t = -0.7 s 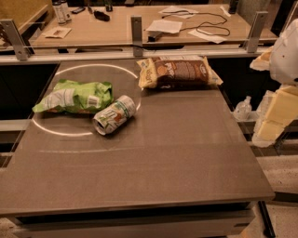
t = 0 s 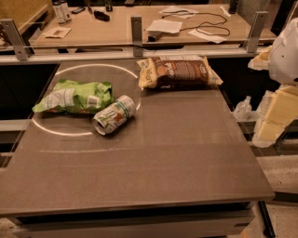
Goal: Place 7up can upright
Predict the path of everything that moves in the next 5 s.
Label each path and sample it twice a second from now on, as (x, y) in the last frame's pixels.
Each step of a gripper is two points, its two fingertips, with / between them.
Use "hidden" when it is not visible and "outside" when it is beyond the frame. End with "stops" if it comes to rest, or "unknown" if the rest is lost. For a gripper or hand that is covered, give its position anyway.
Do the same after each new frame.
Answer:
white gripper with yellow fingers: (248, 66)/(259, 145) (229, 67)/(256, 144) (205, 68)/(240, 145) (178, 69)/(217, 146) (152, 69)/(194, 146) (146, 70)/(189, 144) (129, 71)/(173, 136) (108, 74)/(157, 131) (94, 82)/(148, 130) (88, 89)/(145, 129) (96, 93)/(151, 130)

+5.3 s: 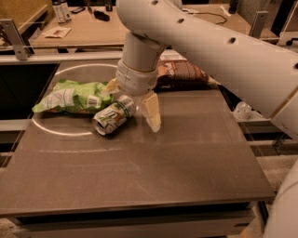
7up can: (115, 115) (116, 116) (117, 117) (117, 115) (115, 107) (126, 100) (134, 96) (141, 94) (147, 93) (149, 99) (151, 106)
white gripper with yellow fingers: (101, 95)/(156, 131) (102, 103)/(143, 132) (102, 112)/(131, 133) (102, 115)/(122, 130) (100, 107)/(119, 122) (110, 94)/(128, 114) (120, 87)/(133, 109) (131, 82)/(136, 105) (142, 77)/(140, 101) (145, 84)/(142, 106) (147, 91)/(143, 111)

